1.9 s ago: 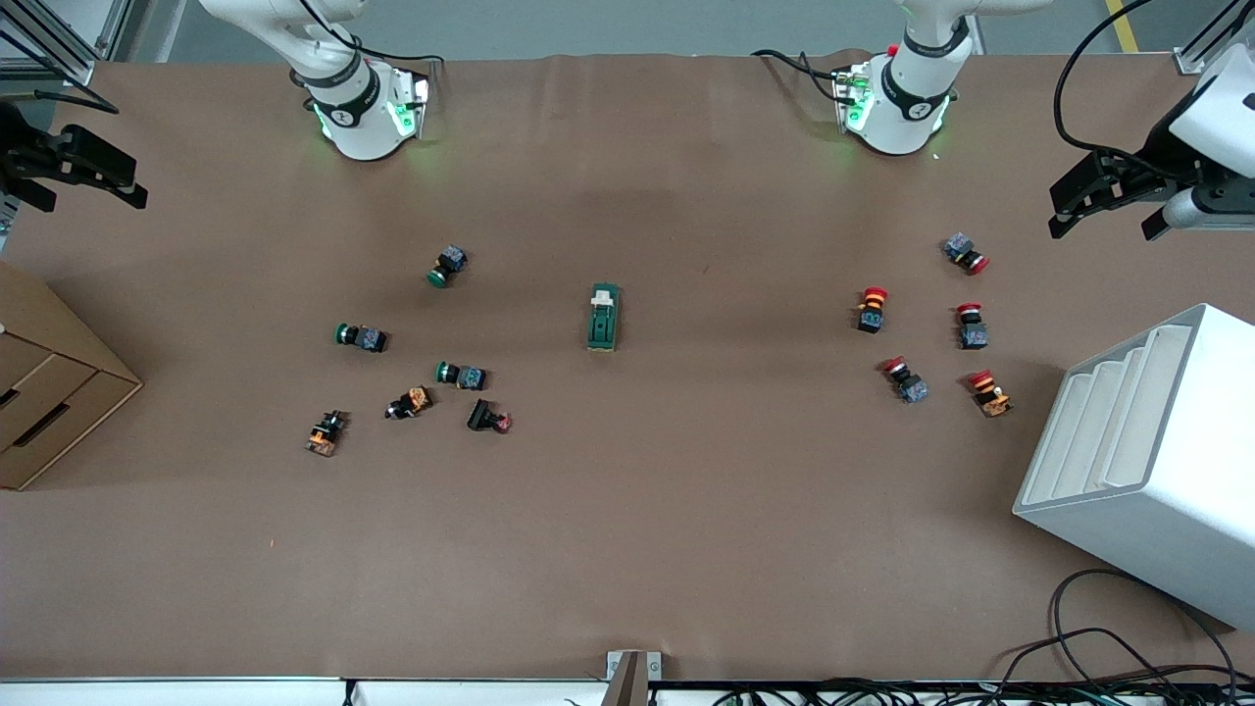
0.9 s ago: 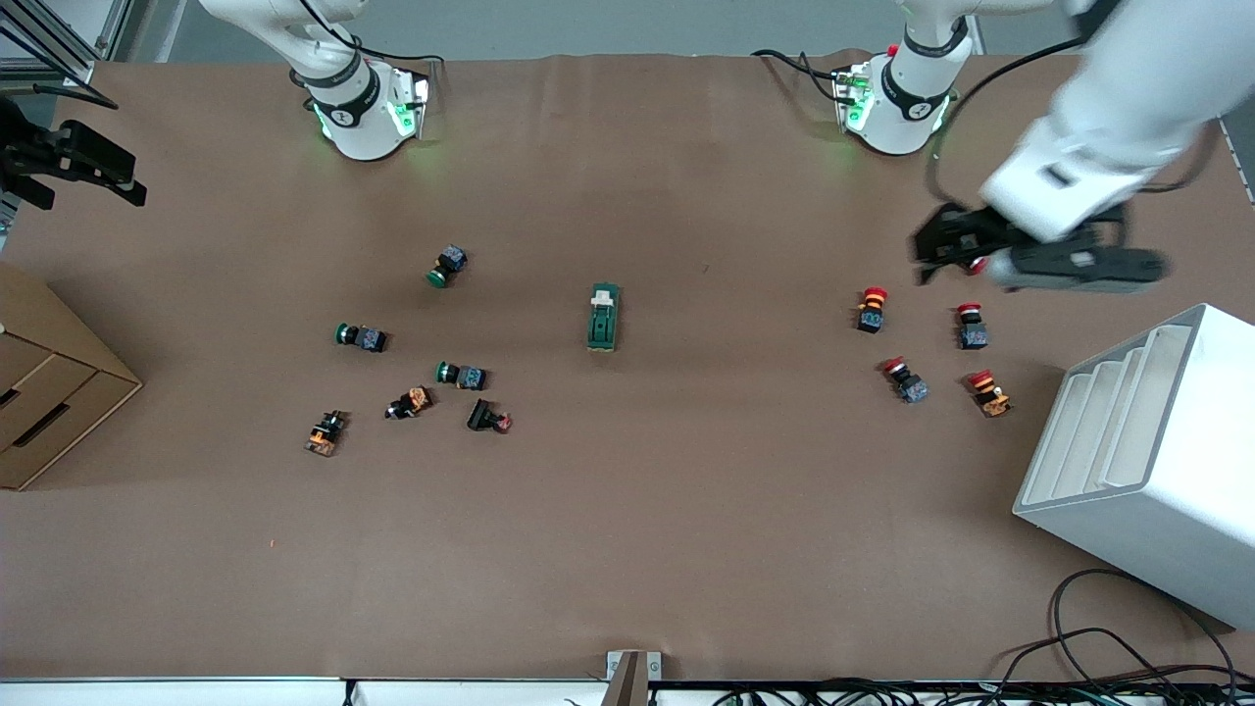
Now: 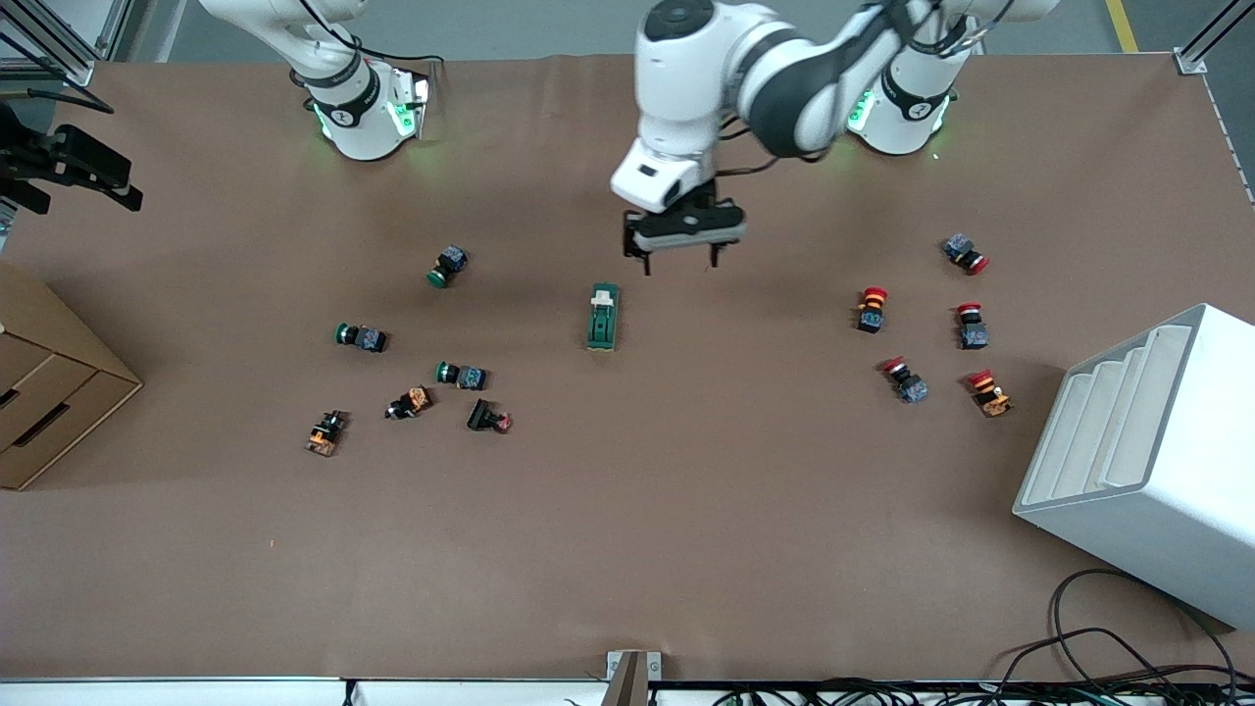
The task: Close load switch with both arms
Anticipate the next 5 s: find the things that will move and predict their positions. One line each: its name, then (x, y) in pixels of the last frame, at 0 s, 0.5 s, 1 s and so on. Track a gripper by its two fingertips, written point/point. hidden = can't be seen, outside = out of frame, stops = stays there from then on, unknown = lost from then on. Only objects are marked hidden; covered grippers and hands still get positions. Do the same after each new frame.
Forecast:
robot's left gripper: (648, 272)/(710, 264) (607, 265)/(660, 255) (587, 262)/(636, 257) (589, 266)/(636, 264) (589, 281)/(635, 281) stops
robot's right gripper: (51, 206)/(136, 203) (68, 262)/(151, 260) (178, 265)/(248, 290) (356, 298)/(406, 339) (497, 311)/(534, 355) (581, 299)/(609, 340) (595, 283)/(625, 320) (598, 284)/(628, 319) (601, 289)/(631, 324) (604, 292)/(634, 328) (603, 321)/(632, 359)

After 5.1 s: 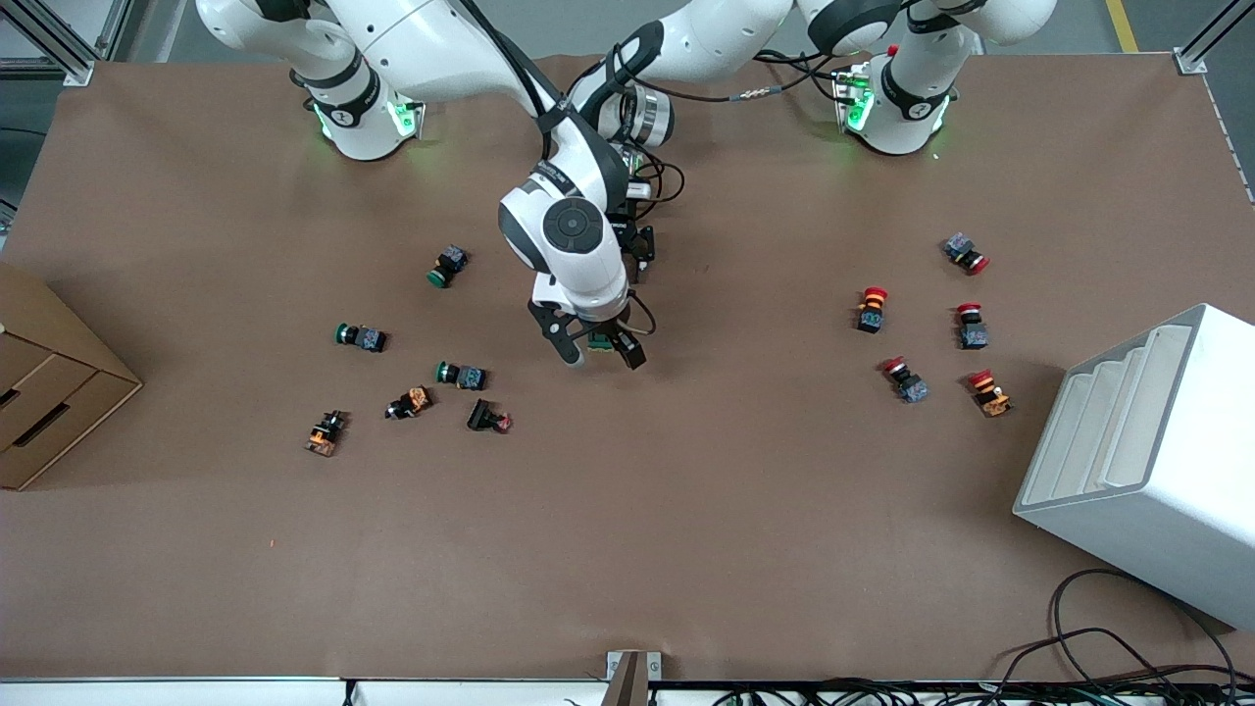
robot's left gripper: (588, 281)/(635, 284) (588, 281)/(634, 284) (588, 281)/(634, 284) (588, 281)/(634, 284) (583, 281)/(630, 284) (568, 284)/(616, 286) (562, 267)/(610, 259) (535, 259)/(587, 245) (551, 247)/(613, 231) (665, 246)/(742, 238) (823, 248)/(910, 244)
robot's right gripper: (603, 323)/(632, 361) (600, 331)/(630, 368) (597, 343)/(627, 380) (567, 366)/(602, 406) (398, 383)/(453, 410) (146, 370)/(219, 370) (95, 350)/(171, 352) (100, 327)/(176, 327) (78, 308)/(158, 303) (53, 247)/(137, 244) (45, 200)/(129, 199)

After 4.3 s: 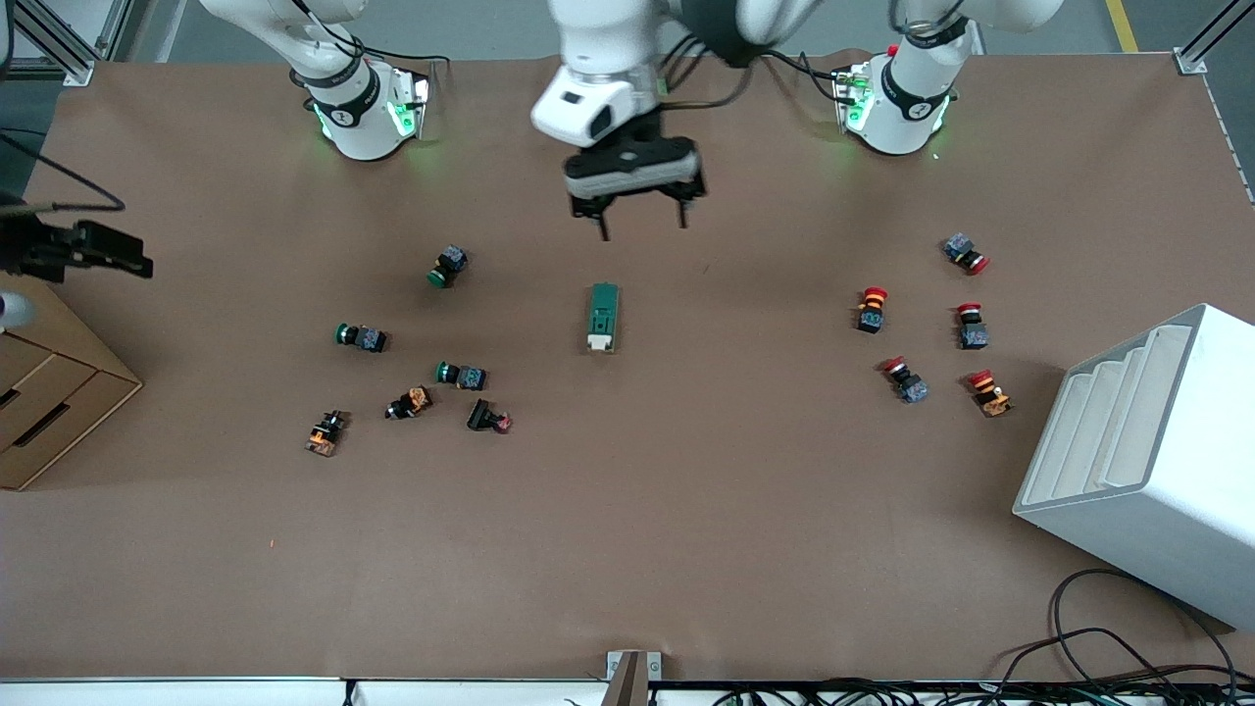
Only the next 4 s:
robot's left gripper: (611, 238)/(682, 227) (786, 251)/(871, 247) (841, 242)/(929, 237) (982, 233)/(1076, 238) (1051, 221)/(1145, 228) (1073, 208)/(1168, 215) (1081, 208)/(1175, 213) (1085, 207)/(1178, 211) (1074, 201)/(1167, 206)
robot's right gripper: (64, 272)/(146, 268) (45, 213)/(129, 213) (45, 199)/(130, 198) stops

